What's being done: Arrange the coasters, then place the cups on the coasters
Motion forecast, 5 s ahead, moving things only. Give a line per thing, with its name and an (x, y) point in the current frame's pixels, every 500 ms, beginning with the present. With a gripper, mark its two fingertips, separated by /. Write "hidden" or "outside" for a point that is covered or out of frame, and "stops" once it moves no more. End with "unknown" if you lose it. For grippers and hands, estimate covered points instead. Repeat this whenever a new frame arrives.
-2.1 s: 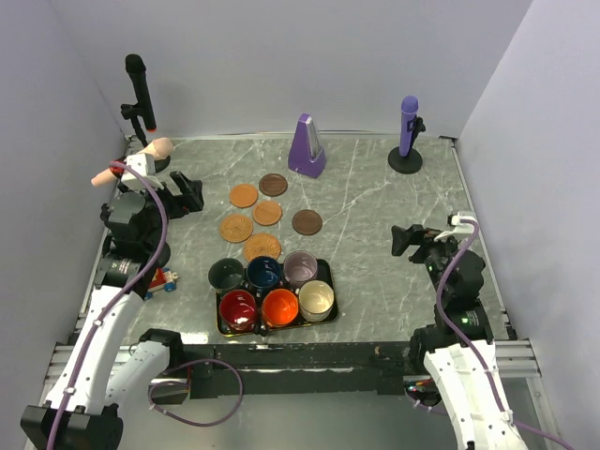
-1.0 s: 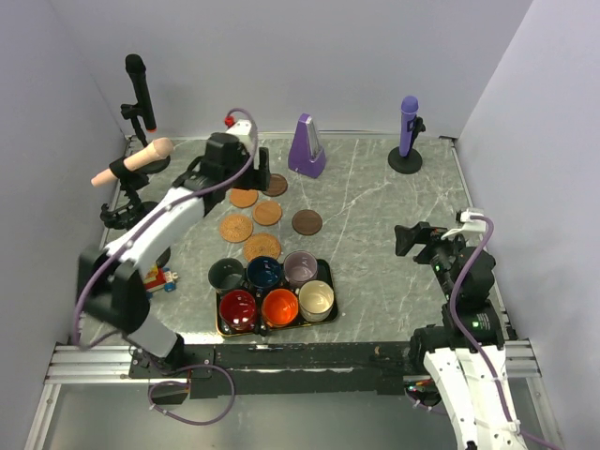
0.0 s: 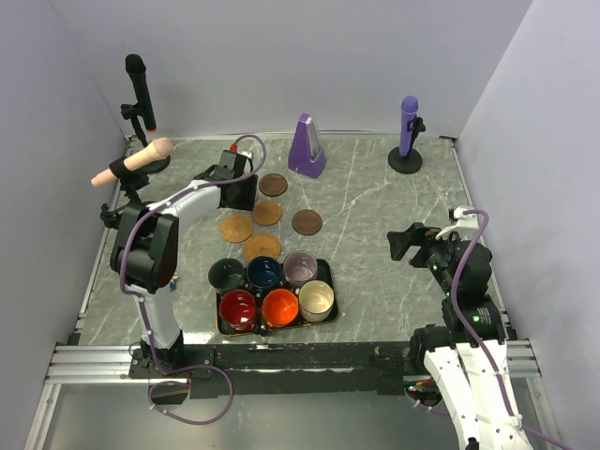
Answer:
light wooden coaster: (244, 195) (244, 195) hidden hidden hidden (238, 181) hidden (236, 179) stops
robot's left gripper: (230, 203)/(249, 206) (231, 207)/(248, 210) (233, 204)/(251, 207) (233, 197)/(251, 198) (228, 192)/(246, 193) (230, 185)/(253, 186) (274, 172)/(297, 176) (278, 187)/(298, 192) (281, 190)/(293, 193) (273, 197)/(283, 200) (267, 197)/(277, 199)

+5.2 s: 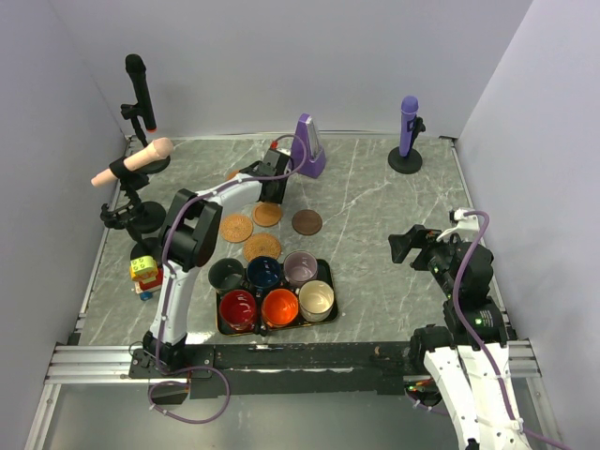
light wooden coaster: (267, 214) (267, 215) (266, 217) (266, 217) (266, 217) (266, 218) (273, 219) (284, 211) (287, 206) (288, 205) hidden
robot's left gripper: (265, 196)/(275, 199) (261, 196)/(271, 199) (257, 198)/(269, 201) (258, 189)/(278, 194) (271, 210)/(286, 214) (274, 223)/(286, 227) (285, 215)/(293, 218) (295, 205)/(303, 207) (296, 197)/(304, 200) (294, 195)/(303, 198) (295, 202)/(307, 208)

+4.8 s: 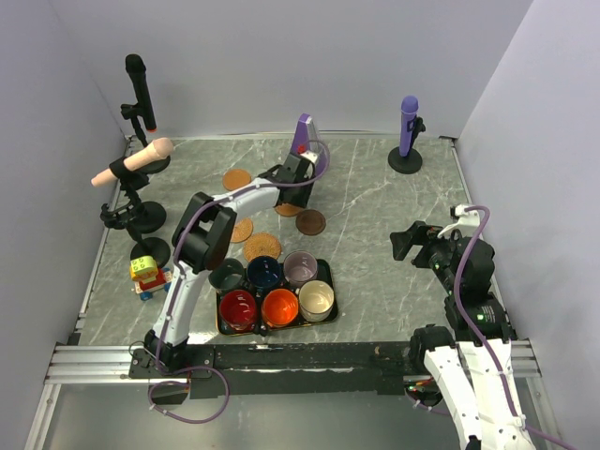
robot's left gripper: (293, 198)/(305, 202) (294, 202)/(304, 208) (290, 200)/(300, 206) (292, 192)/(313, 204) (258, 184)/(288, 191) (217, 204)/(241, 201) (212, 243)/(233, 240) (212, 242)/(231, 240) (209, 240)/(228, 238) (208, 240)/(226, 238) (208, 233)/(228, 230)
robot's right gripper: (392, 233)/(421, 237) (391, 234)/(420, 237) (391, 234)/(420, 237) (391, 234)/(420, 238) (375, 231)/(401, 232) (336, 218)/(353, 217) (314, 223)/(326, 220) (321, 228)/(328, 225) (328, 218)/(329, 218) (325, 212)/(327, 212) (326, 229)/(338, 226)

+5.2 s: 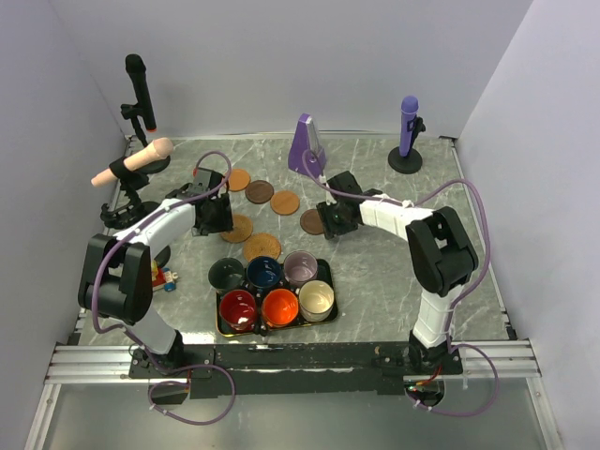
woven rattan coaster: (236, 228) (236, 228) (236, 228) (236, 228) (236, 228) (241, 227) (249, 227) (262, 224) (263, 228) (262, 233) (262, 233)
woven rattan coaster: (262, 248) (262, 248) (262, 248) (262, 248) (262, 248) (264, 249) (268, 250) (274, 250) (274, 250) (274, 250) (281, 245)
robot's left gripper: (208, 233)/(228, 230) (211, 224)/(232, 220) (209, 222)/(230, 217) (207, 224)/(228, 219) (208, 229)/(229, 224) (215, 234)/(234, 230) (234, 231)/(249, 230) (246, 229)/(259, 229) (246, 236)/(262, 235) (236, 247)/(254, 246) (235, 249)/(254, 248)
robot's right gripper: (326, 236)/(338, 233) (322, 235)/(332, 231) (318, 229)/(327, 225) (317, 228)/(327, 225) (314, 228)/(327, 224) (315, 225)/(331, 219) (319, 231)/(335, 226) (319, 229)/(336, 224) (307, 236)/(326, 226) (284, 249)/(299, 240) (293, 245)/(301, 240)

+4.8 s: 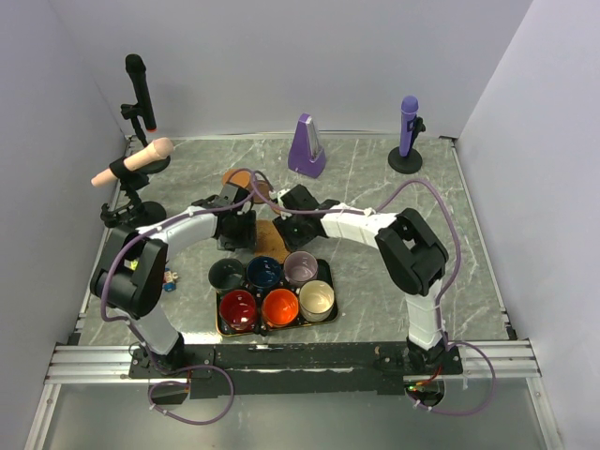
woven rattan coaster: (262, 233) (262, 233) (262, 233) (262, 233) (262, 233) (262, 233) (262, 233) (268, 236) (286, 242) (296, 247) (300, 247)
woven rattan coaster: (274, 248) (291, 241) (303, 244) (310, 244) (312, 244) (334, 242) (364, 238) stops
robot's left gripper: (236, 250)/(254, 248) (234, 249)/(253, 247) (235, 247)/(254, 245) (236, 243)/(255, 242) (236, 240)/(254, 239) (235, 241)/(254, 239) (236, 230)/(255, 228) (247, 227)/(259, 226) (275, 234)/(285, 235) (279, 239)/(291, 239) (278, 247)/(290, 246)
robot's right gripper: (288, 248)/(298, 242) (307, 242)/(316, 237) (318, 240)/(327, 235) (326, 240)/(336, 235) (322, 243)/(334, 238) (350, 240)/(361, 237) (383, 241)/(394, 239) (387, 238)/(398, 236) (380, 230)/(393, 228) (324, 236)/(346, 229) (321, 238)/(344, 231)

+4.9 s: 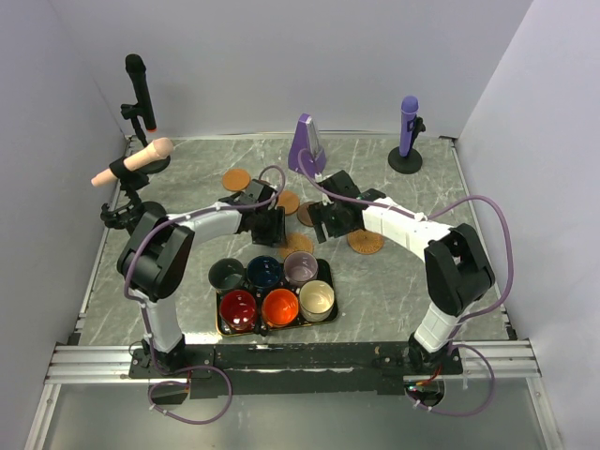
woven rattan coaster: (296, 247) (314, 247) (326, 247) (327, 247) (332, 245) (346, 235) (345, 231) (343, 228) stops
woven rattan coaster: (366, 238) (366, 238) (366, 238) (366, 238) (370, 237) (382, 234) stops
robot's left gripper: (274, 245)/(286, 244) (304, 248)/(315, 248) (286, 239)/(299, 239) (256, 218)/(272, 215) (249, 214)/(265, 211) (247, 217)/(263, 214) stops
robot's right gripper: (320, 239)/(342, 231) (328, 241)/(352, 233) (327, 244)/(350, 237) (319, 250)/(336, 243) (329, 246)/(340, 242) (346, 234)/(358, 233) (343, 231)/(355, 229) (339, 225)/(351, 224) (338, 224)/(350, 223) (340, 215)/(354, 213) (356, 238)/(364, 237)

